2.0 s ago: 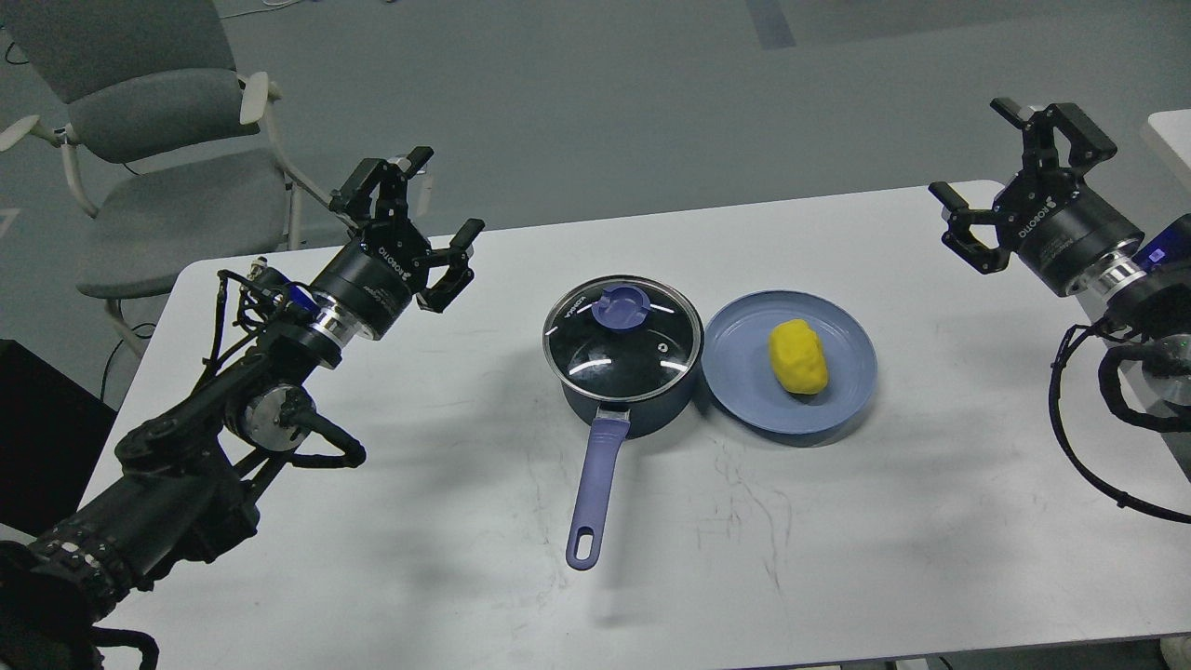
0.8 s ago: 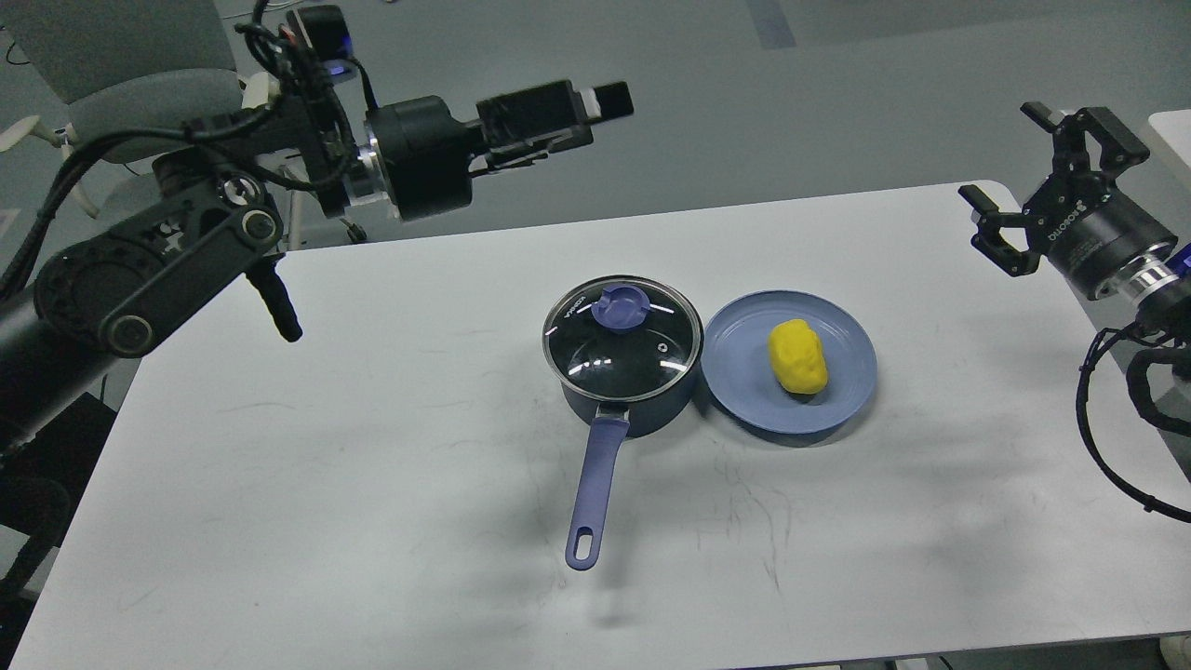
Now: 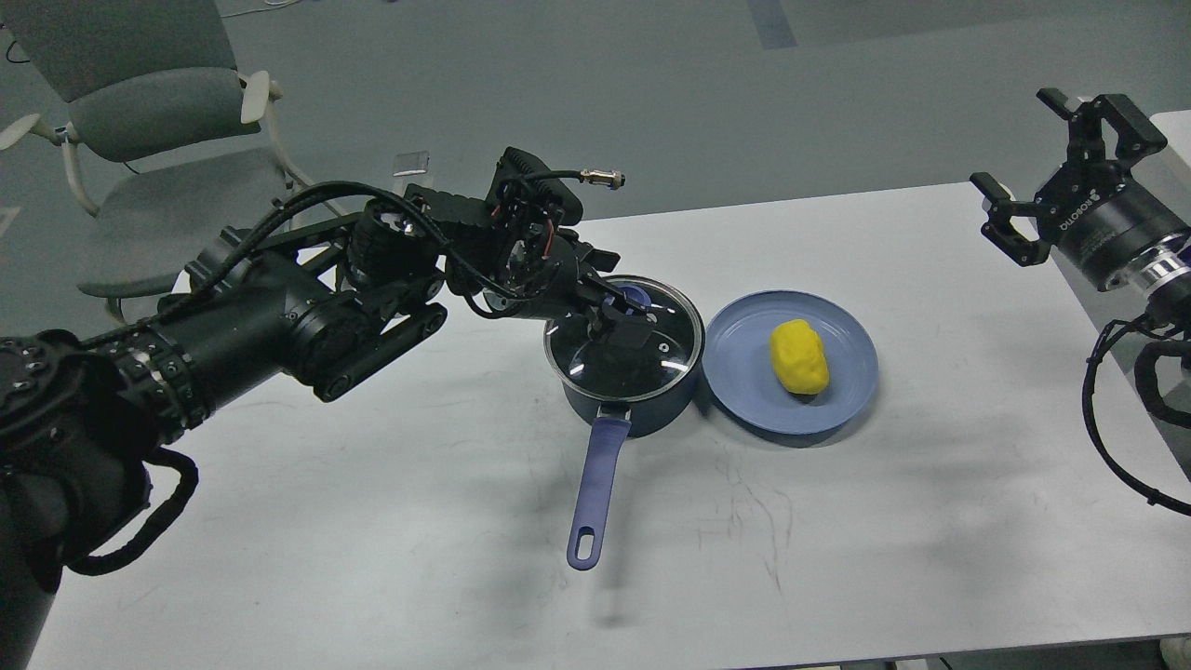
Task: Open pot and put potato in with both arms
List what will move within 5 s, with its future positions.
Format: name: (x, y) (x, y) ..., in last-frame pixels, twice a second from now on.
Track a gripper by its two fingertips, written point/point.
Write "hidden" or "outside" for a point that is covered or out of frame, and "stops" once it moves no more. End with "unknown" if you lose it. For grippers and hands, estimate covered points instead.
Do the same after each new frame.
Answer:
glass lid with blue knob: (623, 337) (623, 337) (624, 327) (603, 294) (488, 342) (372, 389) (359, 420) (365, 434) stops
robot's left gripper: (670, 327)/(625, 277) (659, 335)/(622, 293) (657, 323)/(636, 299) (629, 260)/(607, 233) (418, 316)/(392, 295) (376, 379)/(348, 359) (385, 411)/(350, 388) (399, 432)/(351, 401) (388, 320)/(337, 315) (329, 123)/(328, 182) (345, 111)/(348, 172)
robot's right gripper: (1040, 93)/(975, 171) (1044, 92)/(978, 171) (1044, 92)/(978, 171) (1047, 88)/(980, 167) (1054, 82)/(986, 162) (1054, 82)/(986, 162) (1060, 79)/(992, 159) (1073, 74)/(1004, 155) (1084, 17)/(1018, 108) (860, 91)/(884, 146) (757, 268)/(813, 265)

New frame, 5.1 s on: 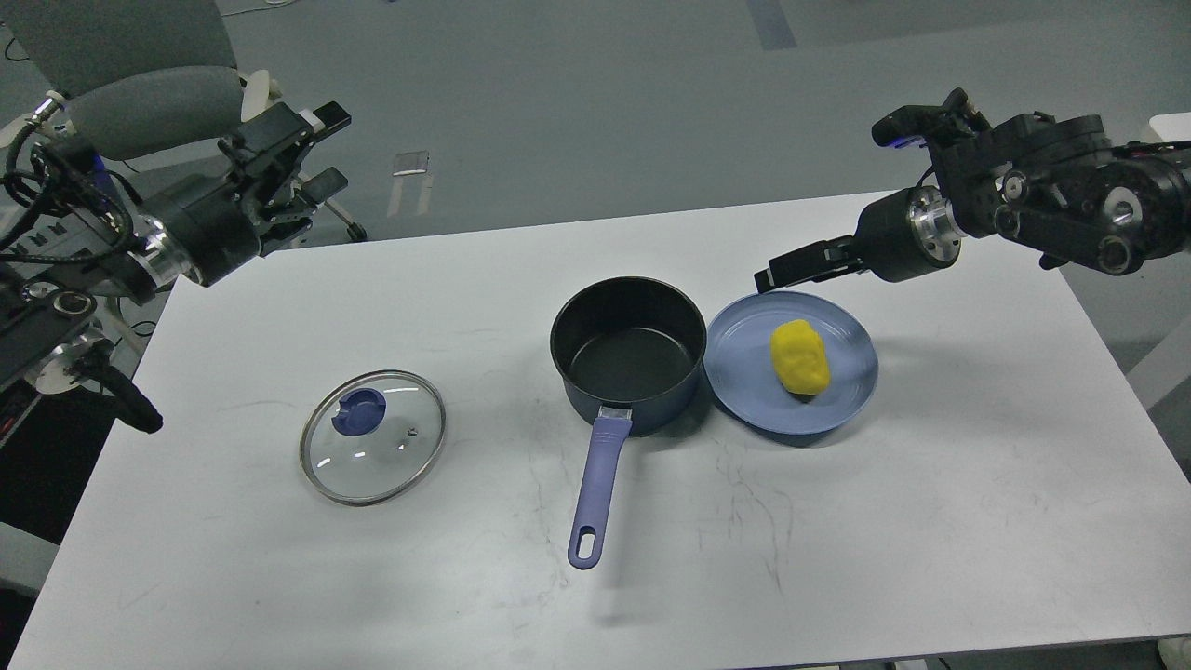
yellow potato: (798, 357) (798, 357) (798, 357) (797, 358) (791, 363) (780, 337) (673, 297) (630, 300) (649, 313) (638, 321) (611, 342)
robot's right gripper: (759, 284)/(816, 277) (782, 325)/(839, 310) (780, 352)/(837, 335) (766, 363)/(819, 346) (772, 368)/(798, 359) (771, 348)/(789, 341) (661, 300)/(679, 293) (618, 306)/(637, 297) (638, 323)/(660, 313) (628, 324)/(676, 306) (620, 318)/(673, 299)

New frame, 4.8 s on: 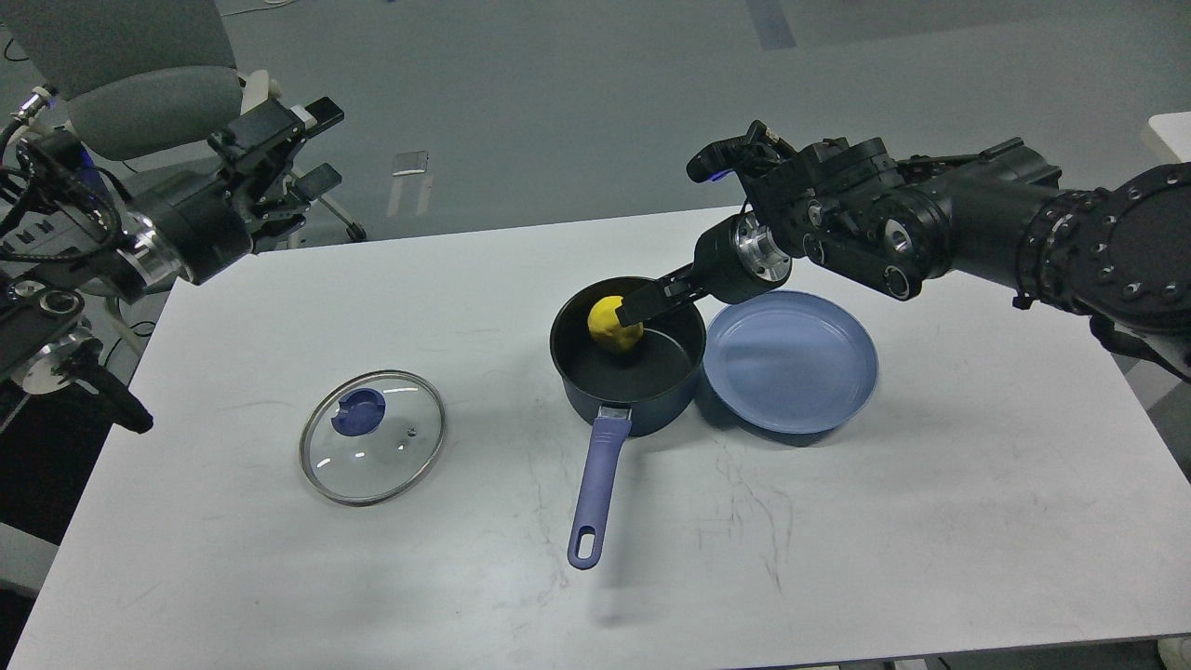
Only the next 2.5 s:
yellow potato: (616, 324) (601, 383) stops
robot's left gripper: (337, 105)/(341, 167) (334, 104)/(338, 165) (373, 108)/(360, 156) (496, 28)/(442, 24) (571, 39)/(519, 38) outside/(496, 62)
robot's right gripper: (624, 323)/(677, 303) (611, 308)/(665, 291) (608, 245)/(663, 243) (784, 185)/(826, 216) (937, 38)/(919, 120) outside/(955, 61)

